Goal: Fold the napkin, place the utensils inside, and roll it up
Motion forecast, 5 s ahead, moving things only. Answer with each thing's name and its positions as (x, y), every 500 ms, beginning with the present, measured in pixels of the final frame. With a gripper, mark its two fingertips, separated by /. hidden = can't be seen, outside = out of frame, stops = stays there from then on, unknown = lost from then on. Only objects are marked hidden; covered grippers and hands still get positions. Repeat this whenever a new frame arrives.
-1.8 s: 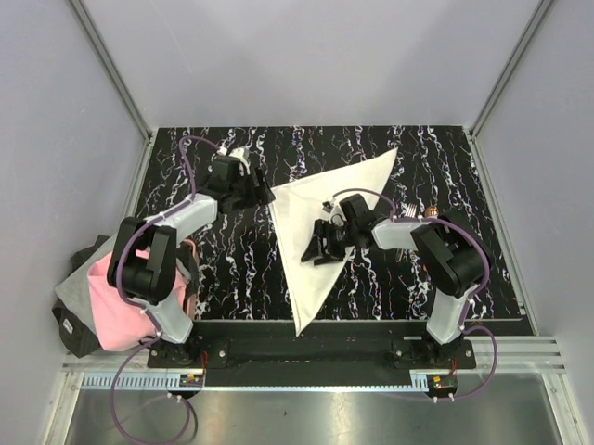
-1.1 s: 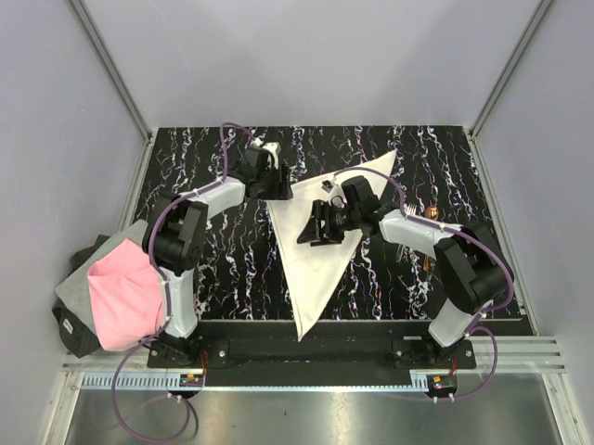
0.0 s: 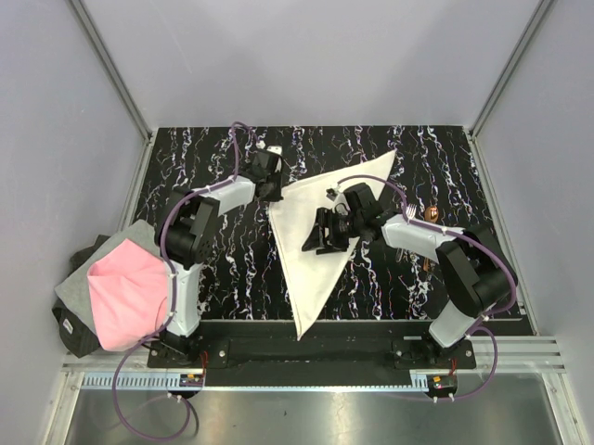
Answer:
silver fork: (405, 232) (405, 232) (405, 232) (405, 232) (405, 232) (405, 232) (402, 234) (344, 219) (330, 221) (333, 224) (334, 225)
robot's left gripper: (276, 197)/(277, 197) (267, 198)/(271, 198) (252, 187)/(277, 189) (212, 160)/(242, 156) (218, 179)/(248, 177) stops
robot's right gripper: (303, 249)/(315, 251) (309, 257)/(322, 261) (317, 246)/(330, 250) (380, 199)/(397, 206) (396, 209)/(412, 215) (398, 227)/(408, 231) (403, 232)/(403, 232) (340, 206)/(340, 206) (332, 216)/(332, 216) (334, 218)/(334, 218) (332, 218)/(341, 221)

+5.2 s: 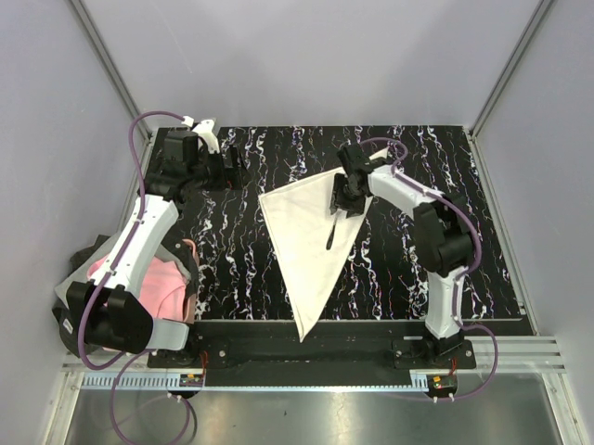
copper spoon: (430, 235) (430, 235) (430, 235) (414, 233) (394, 230) (372, 227) (349, 220) (345, 222) stops
robot's right gripper: (333, 212)/(347, 215) (422, 218)/(434, 222) (429, 231)/(437, 232) (431, 230)/(431, 230) (414, 232)/(414, 232) (372, 207)/(372, 207) (350, 212)/(350, 212) (347, 216)/(347, 216) (338, 212)/(348, 217) (308, 211)/(325, 215) (283, 240)/(299, 242)

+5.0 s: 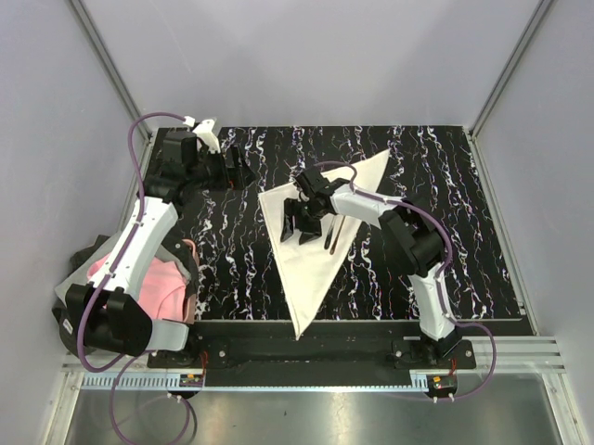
white cloth napkin: (316, 226) (300, 211) stops
silver fork: (332, 223) (315, 215) stops
copper spoon: (341, 222) (325, 215) stops
robot's left gripper: (228, 177)/(255, 176) (227, 177)/(254, 175) (197, 167)/(226, 163) (179, 167)/(208, 159) (180, 166)/(209, 158) (180, 167)/(208, 159) (181, 166)/(209, 158) stops
robot's right gripper: (283, 240)/(299, 242) (261, 219)/(276, 221) (259, 227)/(271, 221) (224, 289)/(232, 279) (227, 289)/(237, 280) (229, 296)/(238, 287) (226, 300)/(238, 288) (224, 299)/(235, 284) (226, 304)/(235, 289) (226, 296)/(231, 287) (230, 291)/(230, 291)

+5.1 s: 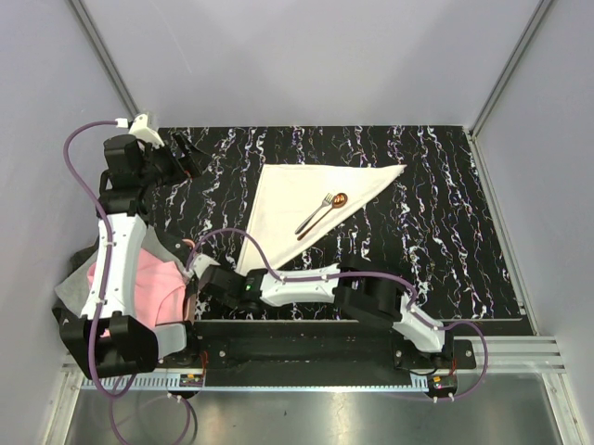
white cloth napkin: (299, 210) (305, 202) (311, 198) stops
robot's right gripper: (230, 289)/(230, 289) (287, 213)/(287, 213) (329, 192)/(329, 192) (334, 194)/(334, 194) (331, 194)/(346, 192) (386, 168)/(401, 173) (403, 164)/(413, 171) (399, 166)/(407, 173) (401, 168)/(404, 171) (402, 170)/(402, 170) (389, 142)/(389, 142)

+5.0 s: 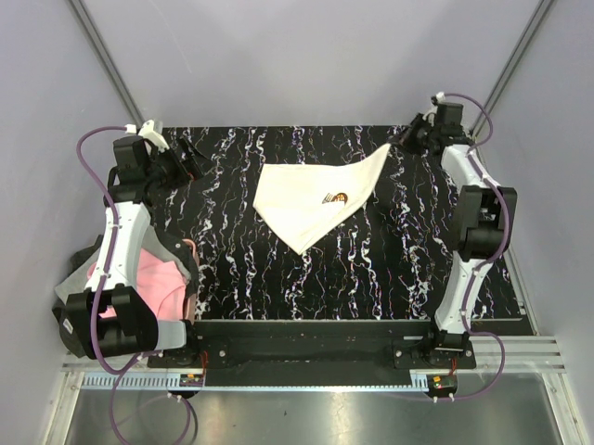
white cloth napkin: (312, 197) (305, 200) (302, 202) (300, 203) (300, 204) stops
robot's left gripper: (189, 174)/(213, 163) (190, 173)/(214, 162) (190, 171)/(214, 161) (190, 169)/(214, 159) (191, 170)/(214, 160) (191, 170)/(214, 160) (192, 172)/(215, 161) (197, 175)/(219, 164) (200, 176)/(222, 165) (202, 176)/(224, 166) (212, 177)/(235, 168)
robot's right gripper: (389, 142)/(389, 142) (333, 168)/(333, 168) (309, 177)/(309, 177) (292, 202)/(292, 202) (292, 224)/(292, 224) (290, 235)/(298, 236) (307, 205)/(320, 207) (346, 195)/(358, 201) (348, 201)/(357, 205) (350, 207)/(351, 208) (350, 221)/(350, 221)

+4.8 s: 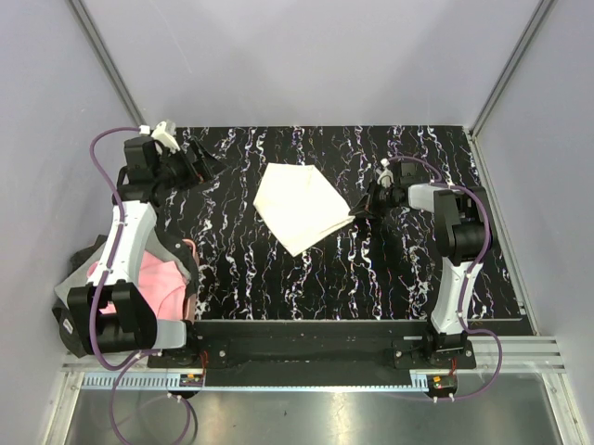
white cloth napkin: (300, 206) (305, 212) (306, 216) stops
robot's left gripper: (204, 176)/(226, 166) (229, 186)/(252, 179) (250, 245)/(271, 236) (248, 249)/(265, 241) (253, 246)/(263, 241) (260, 246)/(260, 246) (267, 230)/(267, 230) (262, 232)/(262, 232) stops
robot's right gripper: (350, 215)/(350, 215) (350, 234)/(350, 234) (337, 258)/(337, 258) (333, 261)/(333, 261) (332, 261)/(332, 261) (332, 261)/(332, 261) (324, 239)/(338, 240) (276, 254)/(296, 240) (276, 264)/(293, 246) (275, 259)/(288, 244) (279, 253)/(285, 247)

